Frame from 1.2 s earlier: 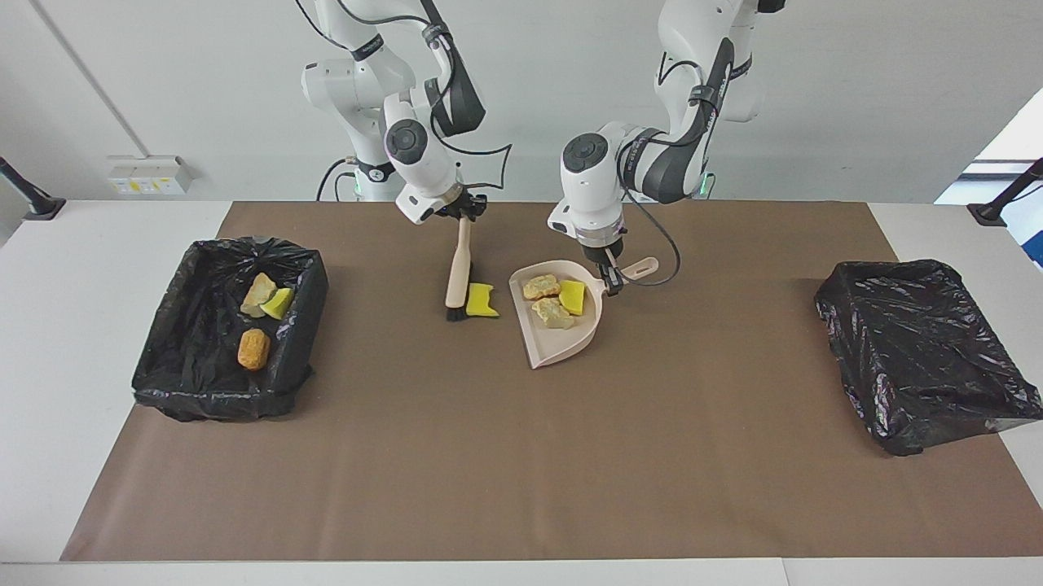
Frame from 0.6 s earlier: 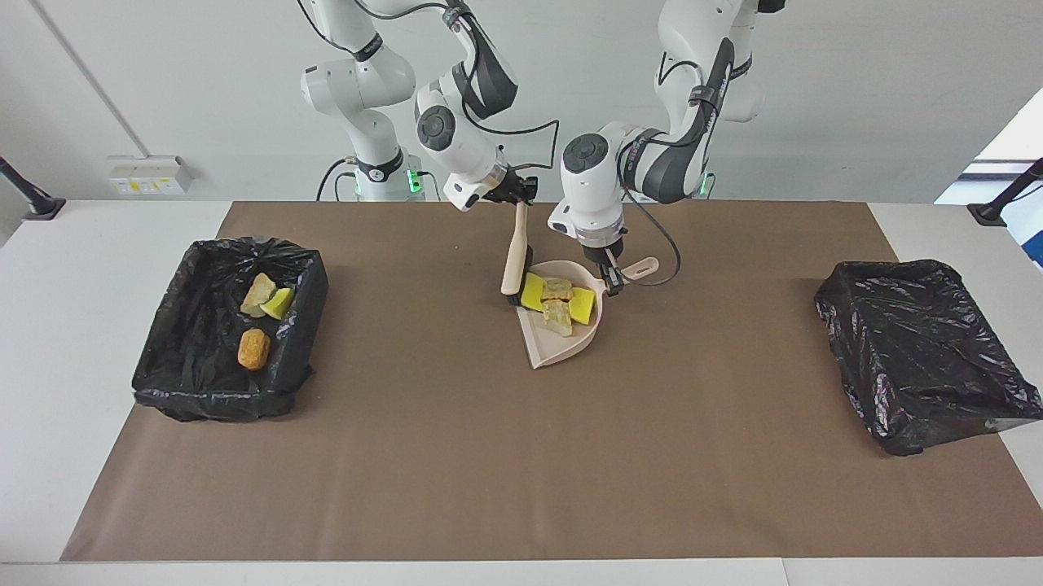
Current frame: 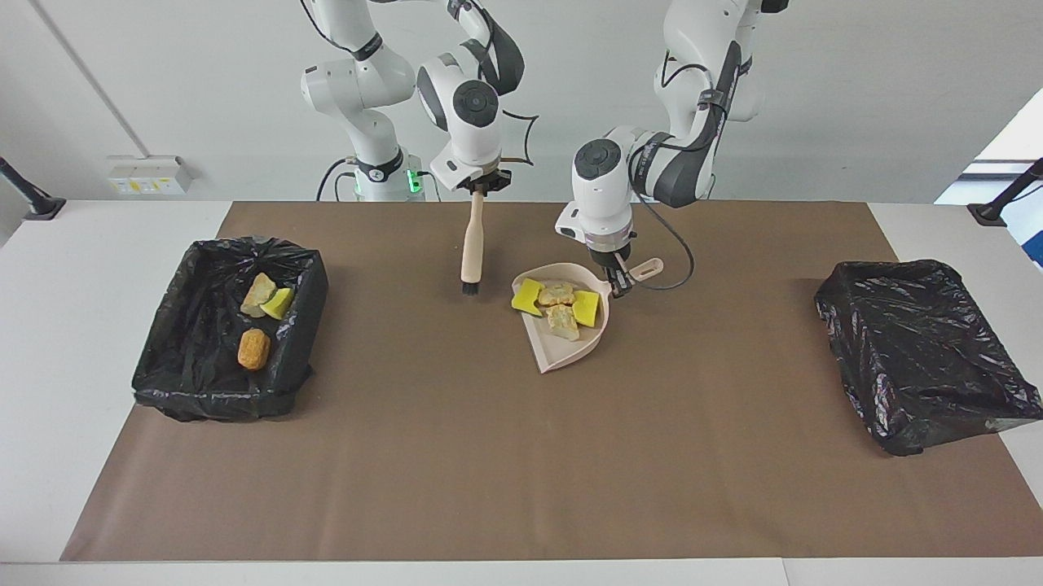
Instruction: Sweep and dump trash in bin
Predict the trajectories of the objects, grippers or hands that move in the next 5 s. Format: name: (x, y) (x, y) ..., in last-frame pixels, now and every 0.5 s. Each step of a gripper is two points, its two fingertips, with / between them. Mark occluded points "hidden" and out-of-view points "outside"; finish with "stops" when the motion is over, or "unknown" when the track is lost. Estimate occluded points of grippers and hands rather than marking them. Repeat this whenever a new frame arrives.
wooden-handled brush: (473, 243) (460, 226) (474, 228) (505, 238) stops
pale pink dustpan: (567, 311) (575, 314) (588, 319) (755, 293) (880, 280) (951, 288) (982, 295) (997, 284) (1014, 270) (1009, 268) (889, 316)
yellow and green sponge: (526, 296) (534, 298) (547, 301) (707, 274) (828, 262) (889, 272) (903, 285) (893, 285) (872, 288) (870, 288) hidden
yellow and green sponge: (585, 308) (592, 312) (604, 319) (776, 291) (903, 278) (971, 284) (990, 294) (968, 300) (932, 337) (932, 337) hidden
oblong bread piece: (556, 295) (562, 296) (575, 301) (738, 273) (861, 260) (925, 268) (943, 279) (921, 281) (907, 297) (903, 291) hidden
chunky bread piece: (561, 321) (567, 326) (580, 330) (754, 305) (883, 293) (948, 299) (959, 310) (923, 325) (896, 339) (896, 339) hidden
robot's left gripper: (612, 285)/(617, 296) (621, 292)/(626, 304) (679, 292)/(685, 304) (812, 266)/(822, 279) (947, 245)/(961, 256) outside outside outside outside outside (889, 285)/(905, 298)
robot's right gripper: (473, 192)/(484, 193) (461, 175)/(472, 177) (494, 182)/(506, 182) (502, 194)/(513, 195) (506, 194)/(517, 195) (507, 197)/(517, 197) (498, 195)/(535, 196) (463, 179)/(504, 182) (433, 176)/(479, 178) (403, 177)/(452, 178) (326, 177)/(378, 180)

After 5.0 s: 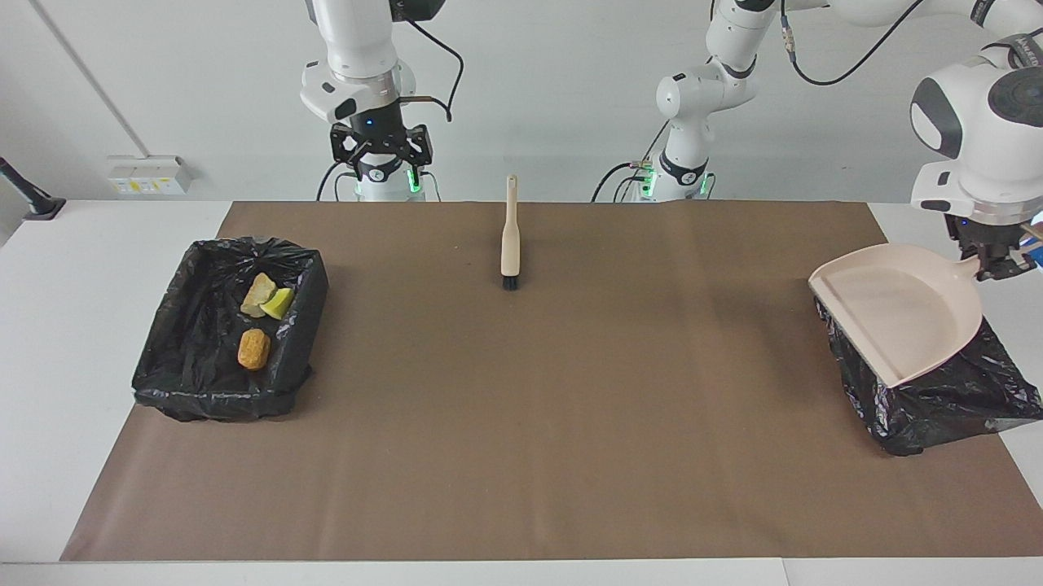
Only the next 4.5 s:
pale pink dustpan: (904, 309) (749, 373) (669, 388) (582, 386) (525, 381) (513, 380) stops
robot's left gripper: (901, 282)/(917, 294) (730, 331)/(746, 339) (634, 334)/(650, 338) (560, 321)/(575, 323) (516, 333)/(531, 335) (503, 334)/(531, 337) (521, 335)/(568, 337) (618, 295)/(668, 295) (713, 226)/(769, 228) (754, 196)/(812, 200)
robot's right gripper: (331, 177)/(384, 180) (250, 199)/(309, 201) (235, 206)/(293, 209) stops

